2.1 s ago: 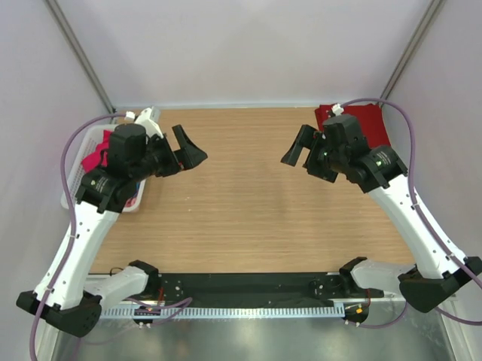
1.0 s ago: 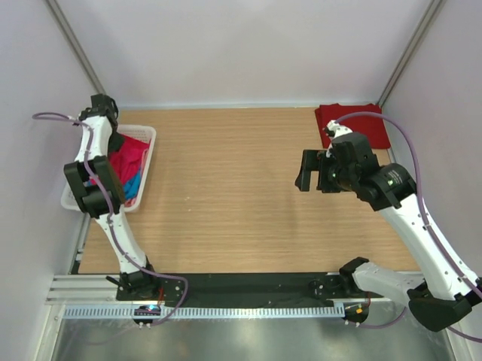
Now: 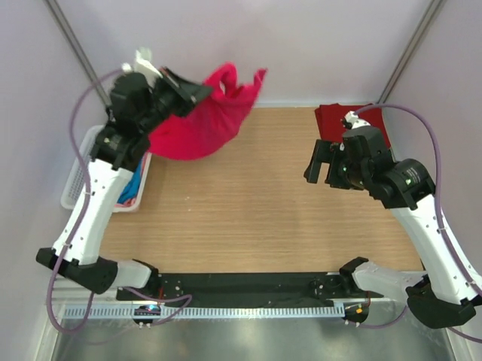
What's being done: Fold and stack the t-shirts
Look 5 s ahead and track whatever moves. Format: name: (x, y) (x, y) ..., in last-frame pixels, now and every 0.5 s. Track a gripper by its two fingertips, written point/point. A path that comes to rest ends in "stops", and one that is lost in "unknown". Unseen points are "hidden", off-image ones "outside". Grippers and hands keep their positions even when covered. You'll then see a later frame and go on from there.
bright pink t-shirt: (202, 120) (216, 162) (217, 163) (223, 162) (249, 166) (282, 202) (284, 202) (285, 202) (285, 192) (278, 174) (247, 214)
robot's left gripper: (211, 87)/(211, 87) (196, 222)/(213, 207) (189, 177)/(208, 166) (207, 175)/(211, 173) (245, 133)/(245, 133) (220, 245)/(237, 239) (250, 157)/(268, 154) (254, 181)/(271, 180) (272, 180)/(272, 180) (206, 151)/(206, 151) (191, 236)/(207, 226)
robot's right gripper: (306, 173)/(336, 178) (301, 199)/(325, 202) (284, 167)/(297, 171) (286, 150)/(291, 152) (310, 115)/(310, 115) (329, 182)/(329, 182) (336, 198)/(336, 198) (335, 206)/(335, 206) (335, 200)/(335, 200) (361, 144)/(361, 144) (359, 189)/(359, 189)

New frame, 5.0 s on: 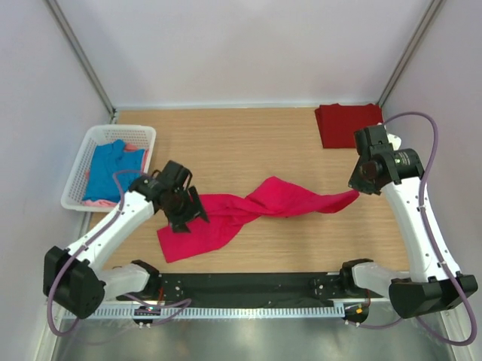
bright pink t-shirt: (247, 214) (247, 214) (246, 214) (246, 214) (246, 214) (245, 213) (241, 211) (260, 152) (285, 163) (298, 187) (279, 194)
robot's left gripper: (191, 231)/(208, 221) (171, 206)/(183, 197) (173, 212)/(176, 207) (173, 212)/(175, 208) (174, 217)/(176, 212) (175, 213)/(175, 213) (163, 177)/(163, 177) (126, 93)/(126, 93) (118, 122)/(118, 122) (127, 137)/(127, 137) (155, 121)/(155, 121)
robot's right gripper: (359, 189)/(359, 189) (362, 188)/(362, 188) (357, 190)/(357, 190) (354, 189)/(354, 189) (352, 187)/(352, 187) (352, 187)/(352, 187) (354, 173)/(354, 173) (391, 76)/(391, 76) (459, 88)/(459, 88) outside (368, 55)/(368, 55)

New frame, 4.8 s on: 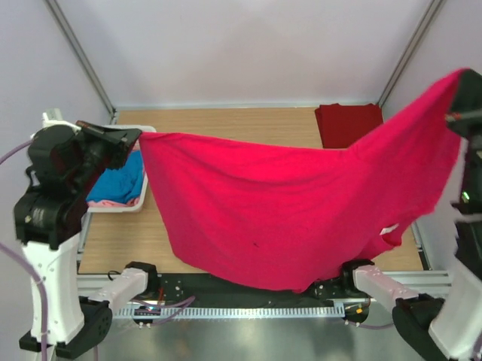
bright pink t-shirt: (294, 197) (255, 190) (251, 169) (247, 148) (281, 89) (288, 155) (269, 185) (246, 172) (245, 155) stops
robot's left gripper: (140, 128)/(140, 128) (160, 120)/(160, 120) (158, 113)/(158, 113) (153, 94)/(153, 94) (102, 66)/(102, 66) (84, 93)/(84, 93) (137, 118)/(137, 118) (156, 102)/(156, 102) (157, 101)/(157, 101) (162, 118)/(162, 118) (162, 129)/(162, 129)
robot's right gripper: (465, 67)/(465, 67) (322, 85)/(322, 85) (303, 82)/(303, 82) (324, 54)/(324, 54) (428, 5)/(428, 5) outside (389, 42)/(389, 42) (323, 67)/(323, 67) (321, 72)/(321, 72) (315, 119)/(315, 119) (317, 142)/(317, 142)

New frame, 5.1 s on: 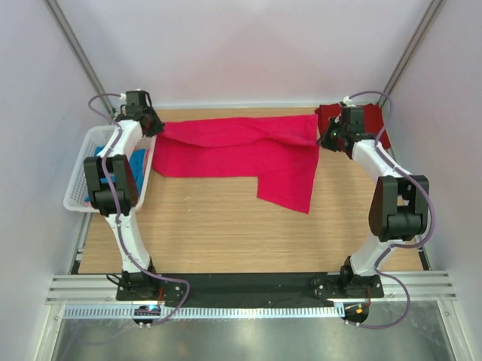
bright pink t-shirt: (244, 153) (251, 119) (285, 160) (290, 227) (255, 201) (247, 188) (246, 191) (246, 198) stops
robot's left gripper: (163, 129)/(163, 129) (128, 78)/(128, 78) (96, 109)/(96, 109) (91, 140)/(91, 140) (140, 126)/(140, 126) (165, 125)/(165, 125) (160, 117)/(160, 117) (162, 141)/(162, 141) (161, 155)/(161, 155) (159, 159)/(159, 159) (164, 146)/(177, 140)
robot's right gripper: (320, 142)/(320, 142) (390, 50)/(390, 50) outside outside (350, 74)/(350, 74) (335, 100)/(335, 100) (330, 121)/(330, 121) (333, 158)/(333, 158) (336, 187)/(336, 187) (337, 197)/(337, 198) (329, 184)/(336, 189)

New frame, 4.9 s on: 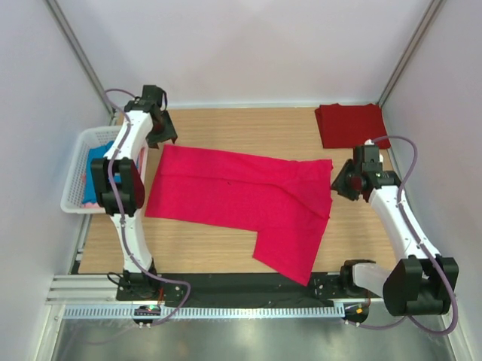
robot's left gripper: (161, 148)/(173, 143) (175, 164)/(187, 157) (163, 172)/(175, 166) (156, 172)/(169, 167) (157, 170)/(168, 165) (160, 169)/(171, 164) (157, 164)/(168, 159) (161, 162)/(172, 157) (164, 168)/(174, 164) stops
robot's right gripper: (332, 188)/(339, 193) (305, 175)/(316, 178) (288, 179)/(297, 180) (289, 181)/(289, 181) (284, 198)/(290, 198) (294, 186)/(298, 187) (286, 206)/(289, 207) (291, 196)/(295, 196) (313, 193)/(319, 194) (336, 199)/(340, 202) (333, 203)/(333, 203)

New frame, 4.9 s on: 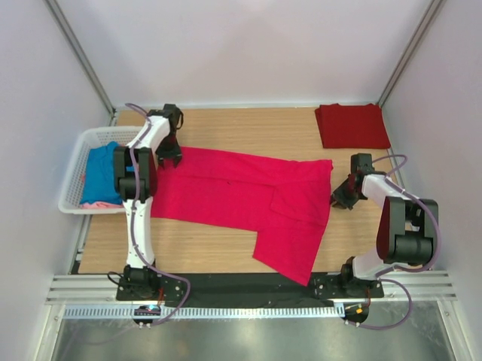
bright pink t-shirt: (246, 200) (246, 200) (246, 200) (246, 200) (252, 198) (261, 196) (264, 196) stops
robot's left gripper: (165, 169)/(174, 166) (171, 163)/(183, 159) (174, 163)/(187, 158) (171, 169)/(183, 164) (171, 161)/(183, 156) (172, 162)/(182, 158) (173, 179)/(179, 177) (174, 179)/(174, 179) (170, 177)/(170, 177) (164, 175)/(175, 172) (172, 173)/(186, 168)
robot's right gripper: (332, 203)/(334, 205) (340, 197)/(340, 197) (336, 197)/(340, 201) (328, 202)/(333, 207) (336, 202)/(336, 202) (349, 186)/(349, 186) (348, 187)/(348, 187) (349, 188)/(349, 188) (350, 188)/(350, 188) (355, 191)/(360, 195) (336, 199)/(345, 205)

